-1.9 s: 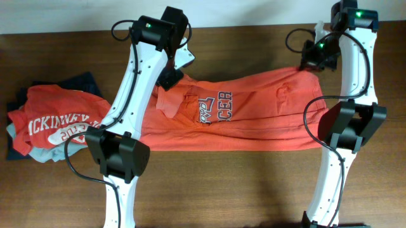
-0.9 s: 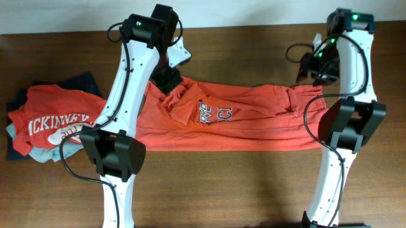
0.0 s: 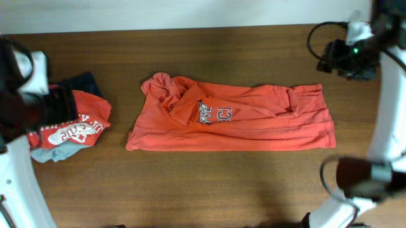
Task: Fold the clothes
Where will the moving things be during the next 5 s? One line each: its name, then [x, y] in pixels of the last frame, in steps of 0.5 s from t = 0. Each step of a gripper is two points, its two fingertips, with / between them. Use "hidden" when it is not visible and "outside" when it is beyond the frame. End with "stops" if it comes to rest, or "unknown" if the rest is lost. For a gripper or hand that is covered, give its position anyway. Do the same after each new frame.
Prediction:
robot's left gripper: [44, 109]/[75, 103] [142, 110]/[163, 116] [170, 111]/[184, 121] [179, 120]/[179, 120] [201, 126]/[201, 126] [194, 124]/[209, 137] [166, 117]/[179, 122] [173, 126]/[173, 126] [159, 124]/[163, 124] [160, 91]/[177, 96] [167, 102]/[167, 102]
robot's right gripper: [317, 68]/[337, 74] [298, 78]/[316, 86] [295, 81]/[314, 89] [294, 82]/[315, 89] [295, 82]/[314, 89] [294, 82]/[315, 89] [294, 82]/[315, 89] [294, 81]/[315, 89] [294, 81]/[315, 89] [294, 80]/[315, 88] [295, 80]/[319, 88]

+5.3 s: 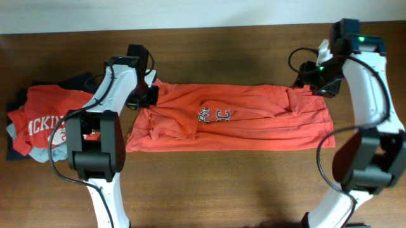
robot's left gripper: [148, 106]/[149, 106] [147, 106]/[148, 106] [147, 106]/[148, 106] [147, 106]/[148, 106] [147, 106]/[148, 106] [146, 106]/[149, 106] [146, 107]/[151, 108] [146, 110]/[151, 110] [141, 108]/[153, 108] [140, 70]/[160, 72] [164, 72]/[175, 77]
robot's right gripper: [294, 86]/[312, 92] [288, 93]/[304, 99] [286, 95]/[296, 99] [306, 104]/[306, 104] [331, 117]/[334, 118] [326, 112]/[335, 116] [311, 92]/[312, 93] [304, 86]/[305, 87] [316, 89]/[316, 89] [309, 91]/[317, 98] [307, 93]/[315, 99]

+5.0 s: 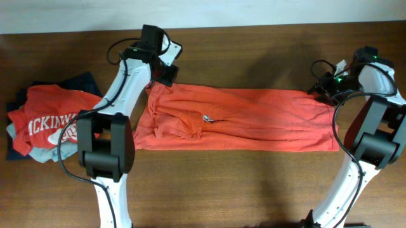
robot's left gripper: [164, 72]/[175, 77] [160, 79]/[169, 82] [153, 78]/[153, 78] [132, 79]/[139, 78] [119, 79]/[133, 77] [112, 74]/[128, 72] [92, 86]/[112, 84] [102, 122]/[120, 120] [101, 117]/[121, 115] stops
robot's right gripper: [307, 93]/[315, 99] [306, 93]/[314, 99] [306, 93]/[314, 99] [306, 93]/[314, 100] [314, 89]/[322, 96] [352, 65]/[362, 73] [372, 63]/[398, 76] [333, 101]/[352, 114] [323, 117]/[336, 130] [308, 120]/[319, 130] [315, 128]/[317, 130]

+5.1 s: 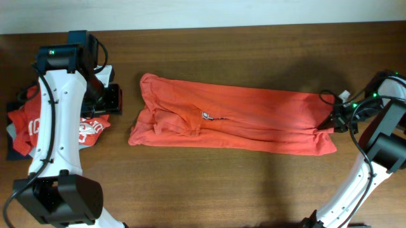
red-orange T-shirt: [228, 117] [243, 117] [221, 116] [221, 116] [221, 117] [224, 117] [228, 117] [232, 118] stops
robot's left gripper: [101, 116]/[121, 113] [101, 114]/[121, 112] [101, 114]/[121, 112] [101, 114]/[121, 112] [101, 114]/[121, 112] [101, 114]/[121, 111] [101, 111]/[121, 109] [101, 112]/[121, 109] [100, 110]/[122, 107] [99, 110]/[123, 107] [98, 107]/[125, 104]
robot's right gripper: [319, 129]/[319, 129] [328, 108]/[328, 108] [261, 104]/[263, 103] [251, 105]/[266, 104] [275, 108]/[275, 108] [226, 90]/[226, 90] [266, 103]/[268, 104] [287, 127]/[287, 127] [279, 124]/[280, 125] [242, 126]/[243, 126] [268, 113]/[269, 113]

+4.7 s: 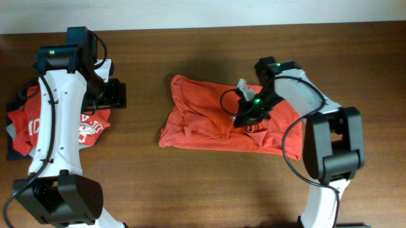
red-orange T-shirt: [233, 118] [233, 118] [233, 118] [233, 118] [233, 118] [233, 118] [233, 118] [228, 118] [223, 117] [215, 117] [210, 115]
robot's left gripper: [98, 109]/[124, 106] [98, 106]/[125, 103] [98, 106]/[125, 103] [110, 96]/[139, 93] [161, 119]/[184, 117] [165, 122]/[187, 120] [174, 114]/[195, 111] [194, 114]/[201, 113] [182, 113]/[183, 113] [172, 111]/[173, 110] [165, 100]/[166, 100]
robot's right gripper: [235, 126]/[235, 126] [269, 124]/[270, 124] [248, 132]/[248, 132] [240, 113]/[241, 113] [263, 88]/[271, 89] [265, 91]/[274, 92] [266, 92]/[274, 93] [266, 93]/[274, 94] [270, 94]/[279, 95] [293, 95]/[302, 98] [312, 97]/[321, 101]

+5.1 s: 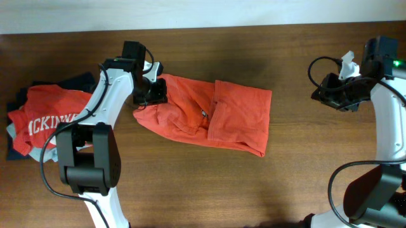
red-orange T-shirt: [209, 114] [224, 115] [231, 115] [231, 117] [231, 117] [231, 118] [231, 118] [231, 118] [231, 119] stops
robot's left gripper: [164, 101]/[166, 100] [198, 89]/[199, 90] [236, 116]/[241, 121] [241, 88]/[258, 106] [161, 72]/[161, 72] [154, 72]/[154, 72] [153, 72]/[156, 72] [153, 72]/[156, 72] [148, 72]/[160, 72] [148, 72]/[161, 72] [144, 72]/[164, 72]
robot's right gripper: [312, 97]/[321, 101] [312, 97]/[321, 101] [312, 99]/[321, 104] [311, 100]/[320, 105] [238, 103]/[239, 103] [258, 139]/[258, 139] [224, 113]/[226, 113] [244, 142]/[244, 142] [240, 108]/[242, 107] [243, 141]/[243, 141] [253, 124]/[254, 123]

